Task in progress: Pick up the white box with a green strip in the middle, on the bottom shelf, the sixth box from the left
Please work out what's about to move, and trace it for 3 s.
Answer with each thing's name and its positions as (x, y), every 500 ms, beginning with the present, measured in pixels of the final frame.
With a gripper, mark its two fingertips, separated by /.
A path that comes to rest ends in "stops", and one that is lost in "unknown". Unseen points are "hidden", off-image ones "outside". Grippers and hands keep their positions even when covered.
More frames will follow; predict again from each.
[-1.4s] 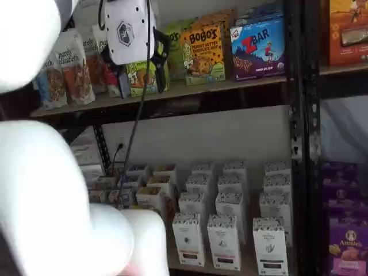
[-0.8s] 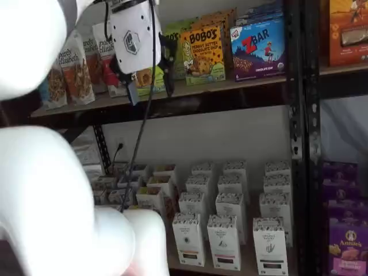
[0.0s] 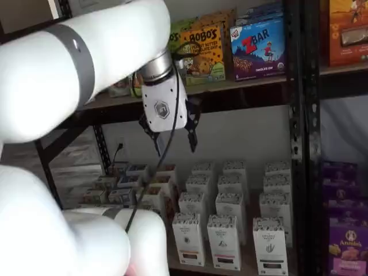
gripper: (163, 149)/(193, 145) (178, 173)/(207, 170) (188, 192)/(216, 191) (202, 205)/(229, 203) (207, 218)/(233, 216) (211, 217)/(236, 216) (217, 216)/(241, 215)

